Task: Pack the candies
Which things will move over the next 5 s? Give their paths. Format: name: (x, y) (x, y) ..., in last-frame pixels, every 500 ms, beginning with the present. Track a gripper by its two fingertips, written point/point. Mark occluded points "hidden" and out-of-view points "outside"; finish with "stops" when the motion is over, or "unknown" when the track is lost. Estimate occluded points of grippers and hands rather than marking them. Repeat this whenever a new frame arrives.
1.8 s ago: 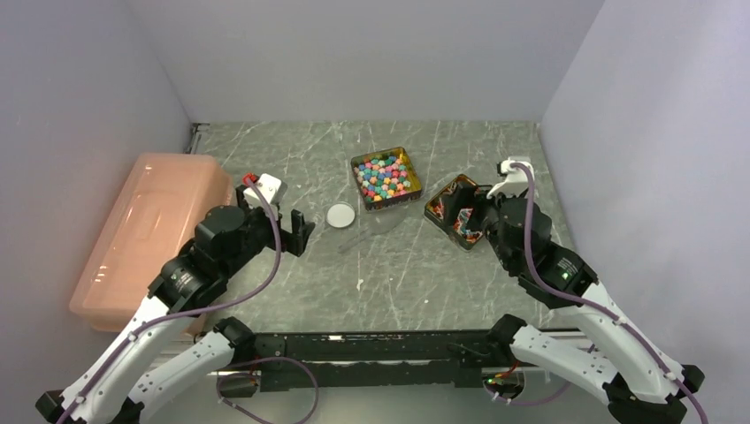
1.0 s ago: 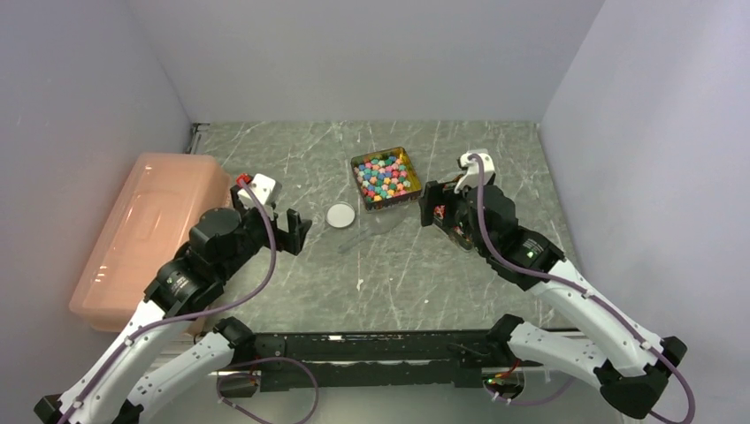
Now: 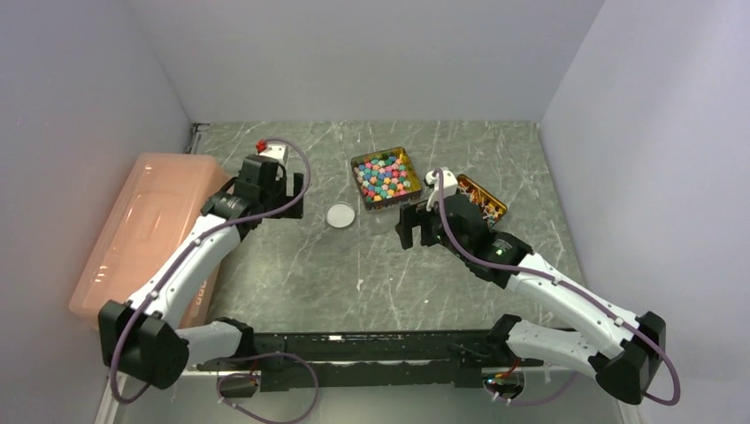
clear plastic jar: (301, 219) (301, 219) (301, 219) (302, 219) (305, 220) (314, 221) (344, 240) (369, 270) (375, 277) stops
robot's left gripper: (264, 204)/(299, 207) (277, 207)/(299, 207) (286, 219)/(301, 220) (292, 220)/(299, 220) (295, 221)/(295, 221) (303, 218)/(303, 218) (332, 243)/(332, 243) (348, 269)/(348, 269) (361, 271)/(361, 271) (362, 271)/(366, 273) (362, 252)/(378, 264)
robot's right gripper: (396, 226)/(428, 215) (403, 233)/(435, 221) (403, 234)/(434, 222) (402, 234)/(434, 222) (402, 235)/(434, 223) (404, 238)/(436, 227) (421, 243)/(456, 237) (433, 244)/(468, 242) stops

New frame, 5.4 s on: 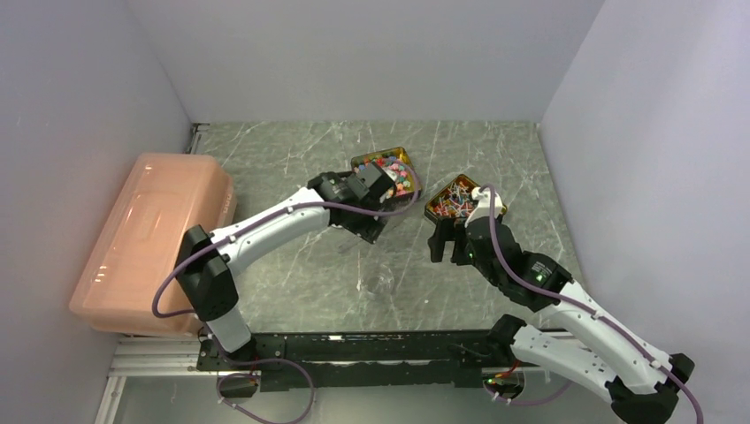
clear plastic scoop: (376, 227) (376, 227) (376, 227) (376, 227) (376, 227) (376, 223) (375, 215) (377, 201) (384, 183) (372, 183) (361, 180)
robot's left gripper: (343, 219)/(370, 235) (318, 203)/(347, 221) (326, 214)/(345, 227) (335, 229)/(346, 237) (340, 237)/(347, 243) (344, 244)/(344, 244) (347, 248)/(347, 248) (350, 242)/(350, 242) (370, 236)/(370, 236) (376, 242)/(376, 242) (376, 235)/(376, 235)
robot's right gripper: (430, 240)/(465, 238) (414, 237)/(447, 233) (409, 236)/(442, 232) (409, 238)/(442, 234) (409, 240)/(442, 236) (409, 241)/(442, 236) (410, 240)/(442, 236) (407, 241)/(438, 236) (394, 248)/(414, 237) (390, 236)/(397, 222) (380, 216)/(385, 206)

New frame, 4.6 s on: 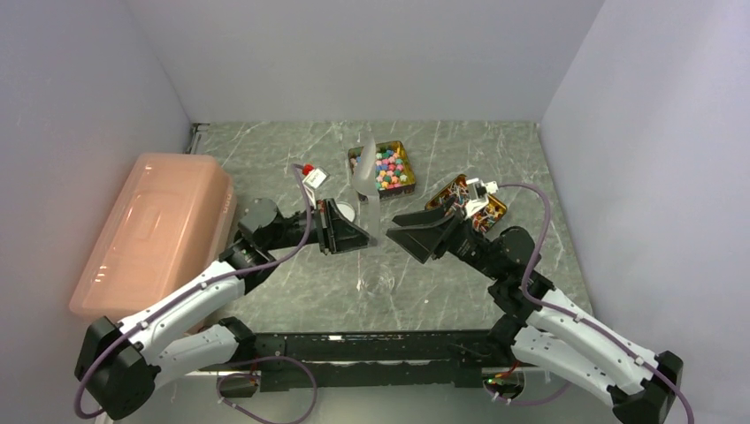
clear plastic scoop: (368, 184) (358, 178) (356, 176) (358, 176) (359, 175) (364, 182) (371, 190) (371, 223) (372, 247) (364, 252) (358, 255)
robot's left gripper: (376, 241)/(376, 241) (376, 234)/(376, 234) (380, 231)/(380, 231) (385, 231)/(385, 231) (389, 232)/(389, 232) (393, 233)/(393, 238) (369, 225)/(377, 243) (321, 205)/(344, 223) (319, 214)/(341, 223) (324, 243)/(336, 247) (328, 255)/(331, 256)
robot's right gripper: (387, 229)/(393, 217) (378, 212)/(384, 202) (369, 200)/(373, 189) (363, 196)/(366, 187) (363, 196)/(364, 193) (369, 200)/(370, 197) (381, 215)/(385, 211) (389, 246)/(394, 239) (394, 265)/(398, 256) (386, 272)/(389, 261) (378, 267)/(381, 256)

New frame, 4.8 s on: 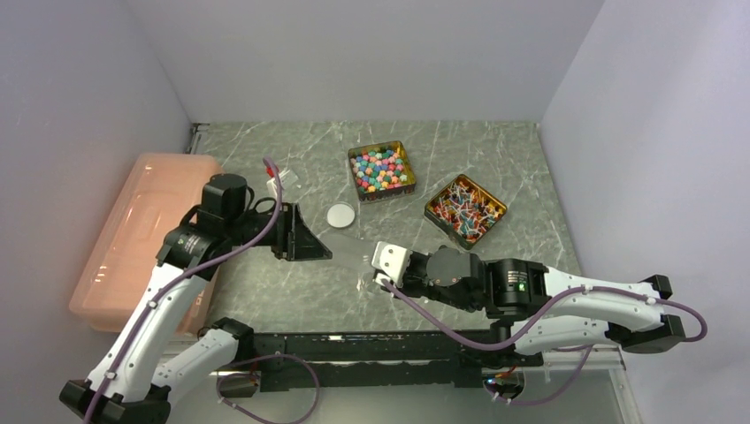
clear plastic scoop: (359, 254) (357, 257) (356, 259) (357, 260) (357, 261) (357, 262) (357, 262) (356, 261) (355, 260) (364, 254) (388, 240)
robot's left gripper: (325, 251)/(331, 253) (329, 254)/(333, 255) (332, 254)/(332, 254) (333, 256)/(333, 256) (333, 256)/(333, 256) (333, 256)/(333, 256) (332, 256)/(332, 256) (332, 255)/(332, 255) (332, 254)/(332, 254) (332, 254)/(334, 254) (333, 223)/(344, 224)
robot's right gripper: (380, 268)/(383, 257) (374, 269)/(378, 258) (372, 273)/(375, 261) (376, 278)/(379, 264) (378, 282)/(381, 264) (373, 281)/(376, 263) (373, 279)/(376, 263) (371, 275)/(375, 261) (372, 273)/(375, 261) (373, 273)/(376, 262) (391, 270)/(395, 260)

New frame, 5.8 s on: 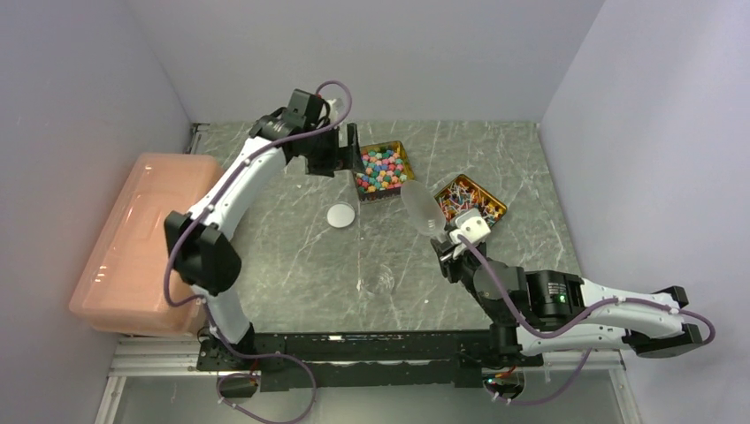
clear plastic scoop: (427, 216) (425, 216) (424, 217) (422, 220) (421, 222) (421, 224) (421, 223) (418, 222) (410, 224) (405, 229) (402, 230)
tin of colourful star candies: (381, 170) (381, 170) (381, 170) (382, 171) (385, 183) (384, 206) (383, 214) stops
robot's left gripper: (334, 174)/(363, 171) (337, 177)/(362, 175) (340, 186)/(361, 183) (352, 187)/(359, 185) (357, 190)/(357, 190) (353, 212)/(353, 212) (349, 227)/(349, 227) (345, 213)/(359, 213) (315, 208)/(337, 212) (289, 230)/(318, 243) (290, 232)/(319, 247)
robot's right gripper: (432, 238)/(442, 233) (433, 236)/(442, 231) (431, 239)/(440, 234) (429, 242)/(439, 237) (427, 244)/(436, 239) (426, 246)/(435, 241) (432, 251)/(441, 246) (426, 235)/(435, 230) (421, 234)/(429, 228) (414, 240)/(421, 234) (410, 240)/(417, 235)

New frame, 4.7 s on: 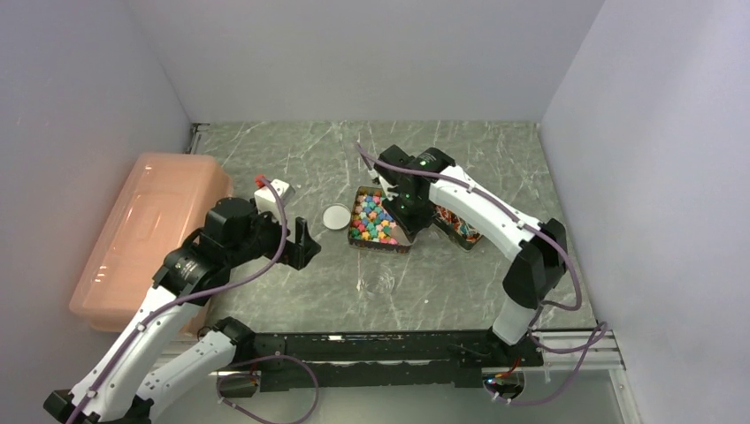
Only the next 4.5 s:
clear plastic scoop: (403, 231) (402, 230) (400, 229) (397, 227) (393, 225) (393, 224) (394, 232) (402, 266) (410, 292) (413, 303)
robot's left gripper: (290, 232)/(320, 246) (289, 232)/(318, 247) (286, 231)/(316, 246) (284, 230)/(315, 244) (282, 229)/(313, 242) (278, 227)/(310, 239) stops
robot's right gripper: (412, 240)/(419, 235) (408, 240)/(415, 235) (401, 233)/(407, 229) (395, 239)/(401, 235) (395, 236)/(402, 232) (396, 226)/(403, 222) (397, 239)/(404, 234) (406, 276)/(413, 270) (418, 309)/(424, 302) (420, 317)/(427, 310)

